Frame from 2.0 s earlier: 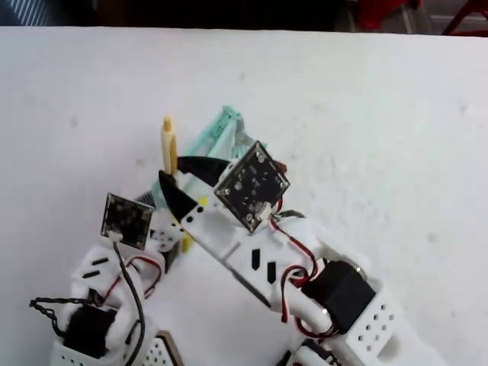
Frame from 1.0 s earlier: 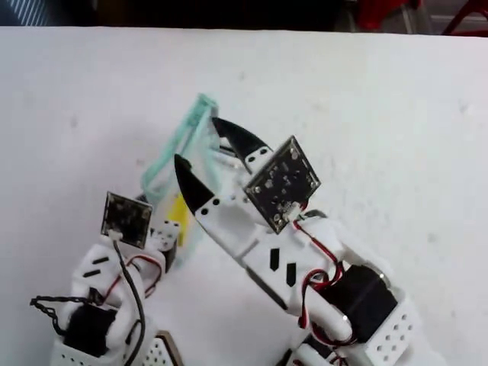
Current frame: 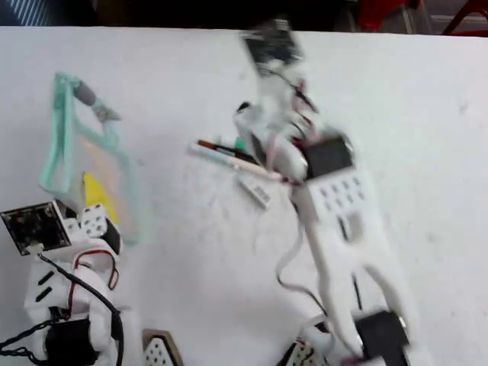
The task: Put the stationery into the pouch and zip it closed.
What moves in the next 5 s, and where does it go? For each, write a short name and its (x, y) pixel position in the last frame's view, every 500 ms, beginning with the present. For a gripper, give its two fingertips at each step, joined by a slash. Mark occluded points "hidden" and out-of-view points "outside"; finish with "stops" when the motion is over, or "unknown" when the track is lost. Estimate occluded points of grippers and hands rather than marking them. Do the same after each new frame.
teal mesh zipper pouch: (91, 164) (77, 164) (74, 156) (74, 156) (74, 156) (84, 156) (94, 155) (140, 163) (169, 179) (181, 187) (184, 187)
pale orange pen: (104, 175) (93, 178) (88, 171) (88, 171) (88, 171) (99, 169) (110, 168) (151, 176) (178, 189) (188, 197) (189, 198)
lavender and white pen: (235, 162) (235, 162) (235, 162) hidden hidden hidden (236, 158) (229, 124) (246, 122) (252, 119) (253, 117)
left gripper: (63, 190)/(72, 188) (49, 194)/(58, 191) (47, 190)/(56, 188) (47, 190)/(56, 188) (47, 190)/(56, 188) (56, 189)/(65, 187) (65, 188)/(74, 186) (105, 191)/(114, 194) (126, 205)/(135, 210) (145, 202)/(153, 208) (152, 197)/(160, 204)
right gripper: (243, 106)/(278, 91) (212, 153)/(236, 134) (216, 165)/(232, 144) (215, 163)/(226, 147) (213, 162)/(220, 150) (216, 158)/(222, 148) (218, 155)/(224, 145) (216, 118)/(225, 109) (231, 119)/(244, 111) (237, 119)/(254, 111) (237, 119)/(256, 111)

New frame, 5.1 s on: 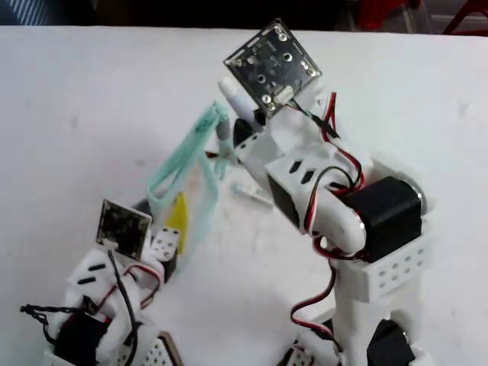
teal mesh zipper pouch: (184, 187) (184, 187) (192, 186) (190, 193) (188, 195) (188, 196) (187, 198) (183, 197) (177, 195) (132, 185) (87, 174)
pale orange pen: (189, 197) (189, 198) hidden hidden hidden hidden hidden hidden hidden hidden (95, 186)
lavender and white pen: (253, 117) (253, 117) (253, 117) (257, 88) (194, 82) (177, 116) (191, 149) (197, 162) hidden hidden (88, 188)
left gripper: (152, 197)/(159, 204) (152, 197)/(160, 204) (162, 196)/(169, 203) (157, 198)/(165, 206) (156, 199)/(163, 207) (156, 199)/(163, 206) (154, 198)/(162, 205) (150, 197)/(158, 205) (147, 199)/(156, 205) (102, 197)/(111, 200) (57, 196)/(66, 194)
right gripper: (237, 119)/(256, 111) (237, 119)/(256, 111) (237, 119)/(256, 111) (243, 84)/(265, 81) (180, 74)/(201, 73) (165, 111)/(183, 109) (177, 145)/(199, 137) (188, 151)/(220, 133) (198, 142)/(247, 116) (203, 149)/(238, 127) (209, 157)/(230, 139)

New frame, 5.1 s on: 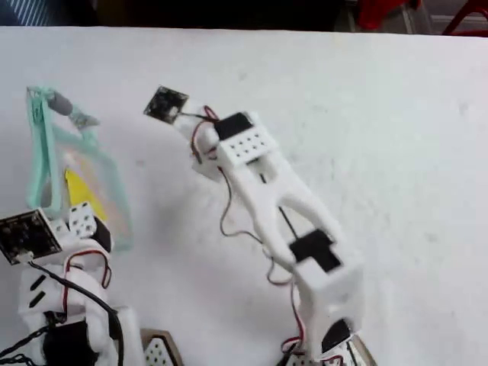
teal mesh zipper pouch: (78, 172) (78, 173) (80, 174) (90, 174) (128, 175) (152, 180) (157, 181) stops
pale orange pen: (95, 186) (96, 186) (98, 188) (108, 189) (147, 192) (169, 197) (172, 197) (172, 197) (172, 197) (172, 200) (172, 201)
lavender and white pen: (88, 188) (88, 188) (90, 189) (100, 190) (139, 191) (161, 196) (165, 197) (165, 197) (165, 197) (165, 200) (165, 201)
black and brown pen: (239, 160) (239, 159) (238, 156) (244, 160) (251, 135) (266, 127) (278, 142) (290, 152) (303, 160) (252, 124) (263, 127)
left gripper: (48, 195)/(57, 193) (49, 195)/(58, 192) (50, 193)/(59, 191) (59, 194)/(68, 193) (91, 198)/(101, 200) (120, 199)/(129, 202) (127, 197)/(136, 200) stops
right gripper: (210, 159)/(228, 141) (213, 163)/(224, 146) (214, 160)/(221, 149) (219, 155)/(225, 145) (221, 117)/(230, 109) (241, 117)/(252, 109) (253, 129)/(268, 122) (269, 135)/(285, 129) (287, 140)/(304, 136) (237, 105)/(254, 100) (252, 103)/(270, 98)

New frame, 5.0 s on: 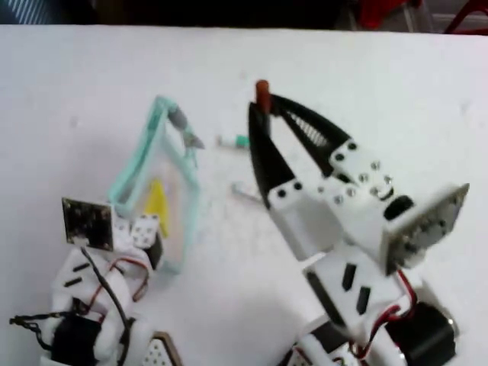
teal mesh zipper pouch: (157, 185) (187, 207) (198, 213) (194, 210) (180, 202) (162, 193) (144, 184) (136, 180) stops
black and brown pen: (263, 127) (248, 123) (235, 124) (210, 139) hidden hidden hidden hidden hidden hidden hidden
left gripper: (127, 200)/(136, 203) (155, 207)/(163, 214) (171, 209)/(178, 217) (165, 207)/(172, 214) (150, 203)/(158, 209) (133, 199)/(141, 204) (115, 195)/(124, 198) (107, 193)/(116, 196) stops
right gripper: (252, 103)/(270, 98) (246, 94)/(265, 92) (237, 94)/(257, 93) (208, 107)/(226, 105) (199, 109)/(220, 104) (210, 101)/(236, 92) (221, 93)/(253, 80) (227, 113)/(260, 97) (243, 164)/(272, 147) (254, 191)/(278, 172) (252, 199)/(272, 179)

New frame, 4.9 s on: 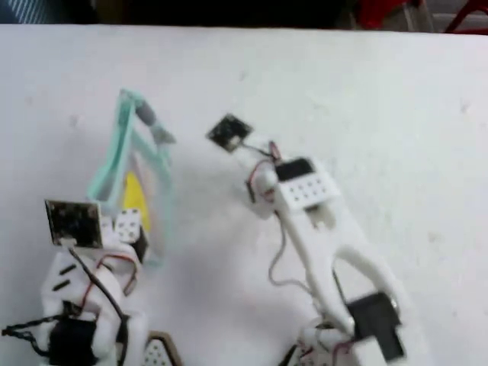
teal mesh zipper pouch: (136, 179) (136, 179) (136, 179) (137, 181) (146, 180) (162, 186) (177, 191) (183, 195) stops
white eraser: (253, 194) hidden hidden hidden hidden hidden hidden hidden hidden (250, 120) (195, 141)
left gripper: (107, 193)/(116, 195) (107, 193)/(116, 195) (107, 193)/(116, 195) (111, 194)/(120, 197) (120, 196)/(129, 199) (131, 198)/(140, 203) (143, 200)/(152, 207) (149, 201)/(157, 208) stops
right gripper: (252, 198)/(274, 178) (249, 201)/(265, 182) (249, 201)/(260, 185) (250, 197)/(259, 184) (250, 197)/(259, 184) (250, 197)/(259, 184) (250, 197)/(259, 184) (254, 177)/(266, 165) (258, 129)/(276, 117) (232, 113)/(256, 98) (178, 138)/(203, 123)

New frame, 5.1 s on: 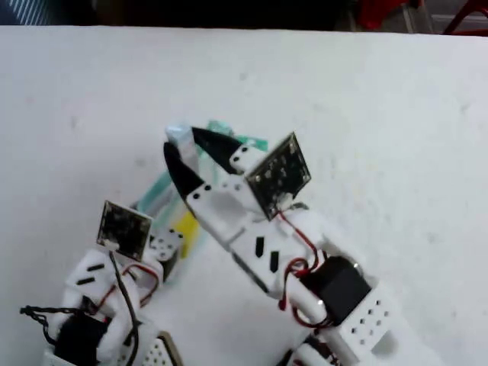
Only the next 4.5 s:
teal mesh zipper pouch: (182, 197) (177, 197) (181, 199) (180, 198) (161, 191) (141, 183) (135, 181) (134, 179) (133, 177) (145, 178)
white eraser: (185, 146) (165, 148) hidden hidden hidden hidden hidden hidden hidden hidden
left gripper: (148, 199)/(156, 206) (146, 200)/(155, 207) (148, 200)/(156, 207) (146, 200)/(155, 206) (130, 197)/(139, 201) (114, 194)/(123, 196) (108, 192)/(117, 194) (104, 190)/(113, 192) (101, 188)/(111, 191) (113, 189)/(122, 192)
right gripper: (167, 143)/(192, 128) (149, 146)/(172, 131) (158, 161)/(187, 137) (172, 167)/(206, 137) (207, 139)/(240, 117) (242, 111)/(274, 97) (243, 126)/(268, 108) (241, 144)/(260, 124) (241, 151)/(253, 134) (254, 137)/(263, 123)

